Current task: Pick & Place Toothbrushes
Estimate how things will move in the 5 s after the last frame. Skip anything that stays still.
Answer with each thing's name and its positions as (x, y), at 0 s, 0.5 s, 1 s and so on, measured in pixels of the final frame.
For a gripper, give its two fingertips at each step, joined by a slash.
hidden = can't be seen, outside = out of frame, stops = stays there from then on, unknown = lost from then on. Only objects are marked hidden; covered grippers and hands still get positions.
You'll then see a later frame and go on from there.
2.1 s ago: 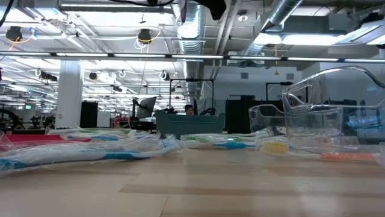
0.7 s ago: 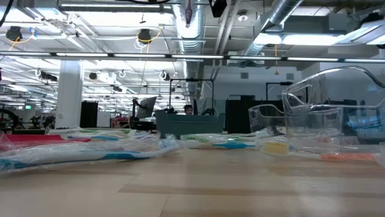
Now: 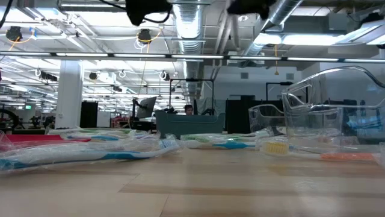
wrapped purple toothbrush: (232, 21) (256, 60) (280, 99) (286, 107) (290, 122) (291, 126) (293, 130) stops
robot's left gripper: (170, 7)/outside (164, 3)/outside outside outside outside outside (157, 4)/outside (159, 1)/outside stops
robot's right gripper: (231, 14)/(231, 14) (260, 66)/(260, 66) (275, 100)/(275, 100) (292, 112)/(292, 111) (302, 125)/(302, 125) (304, 127)/(304, 126) (299, 121)/(298, 120) (272, 90)/(273, 88) (251, 75)/(251, 75) (244, 63)/(242, 63) (237, 35)/(232, 38)

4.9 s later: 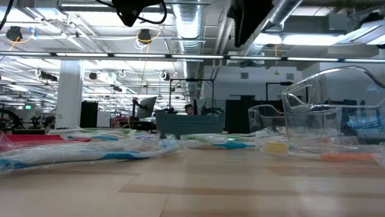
robot's left gripper: outside outside outside (162, 30)/(162, 22) (144, 83)/(150, 79) (201, 79)/(198, 72) (265, 88)/(261, 77) (273, 99)/(273, 95) (279, 101)/(282, 97) (292, 105)/(296, 102) (306, 83)/(307, 82)
robot's right gripper: (239, 43)/(236, 46) (236, 10)/(229, 16) outside outside outside outside outside outside outside outside outside

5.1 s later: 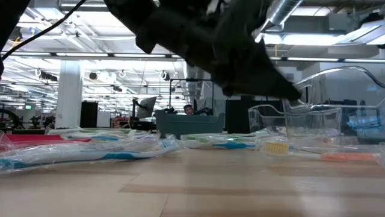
wrapped orange toothbrush: (321, 154) (321, 154) (318, 158) (316, 162) (316, 162) (316, 162) (316, 162) (316, 162) (316, 162) (316, 162) (312, 160)
robot's left gripper: (296, 96)/(296, 96) (284, 138)/(284, 138) (274, 155)/(274, 155) (255, 64)/(255, 64) outside outside outside outside outside stops
robot's right gripper: outside outside outside outside outside (336, 31)/(309, 51) (313, 79)/(282, 85) (316, 102)/(268, 107) (329, 145)/(278, 142) (326, 160)/(281, 153) (320, 181)/(283, 170)

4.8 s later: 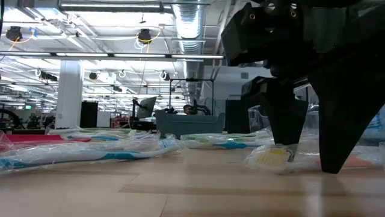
wrapped orange toothbrush: (316, 162) (307, 158) (302, 136) (301, 84) (300, 33) (308, 12) (348, 63) (365, 98) (371, 121) (369, 143) (364, 144)
robot's right gripper: (321, 180)/(283, 169) (307, 177)/(291, 173) (262, 148)/(262, 148) (195, 50)/(194, 50) (240, 24)/(240, 24) (285, 15)/(285, 15) (336, 68)/(336, 68) (359, 101)/(359, 101) (369, 126)/(369, 126) (369, 147)/(369, 147) (361, 140)/(361, 140)

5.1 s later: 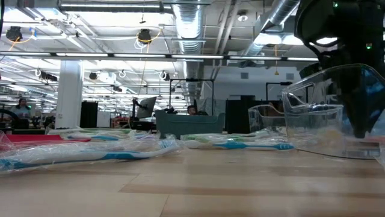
robot's left gripper: outside outside outside outside outside outside outside (182, 27)/(181, 26) (172, 54)/(172, 54) (162, 65)/(161, 65) (172, 104)/(171, 102)
robot's right gripper: (360, 138)/(360, 138) (353, 128)/(345, 125) (321, 69)/(312, 71) outside outside outside outside (199, 5)/(195, 7) (205, 20)/(201, 23) (208, 26)/(204, 29) (212, 32)/(207, 35)

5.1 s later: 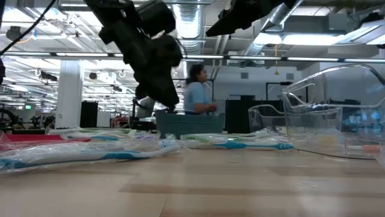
robot's left gripper: (174, 108)/(177, 103) (189, 111)/(197, 100) (183, 132)/(186, 131) (170, 136)/(170, 136) (181, 122)/(181, 122) (184, 126)/(184, 126) (179, 138)/(179, 138) (163, 140)/(163, 140) (160, 93)/(160, 93) (147, 23)/(147, 22) (133, 19)/(133, 19)
robot's right gripper: (211, 31)/(207, 35) (212, 32)/(208, 35) (212, 33)/(208, 36) (212, 33)/(208, 36) (211, 31)/(207, 35) (210, 30)/(206, 34) (210, 30)/(206, 34) (211, 31)/(207, 35) (210, 28)/(206, 33) (169, 50)/(167, 56) (149, 90)/(156, 96)

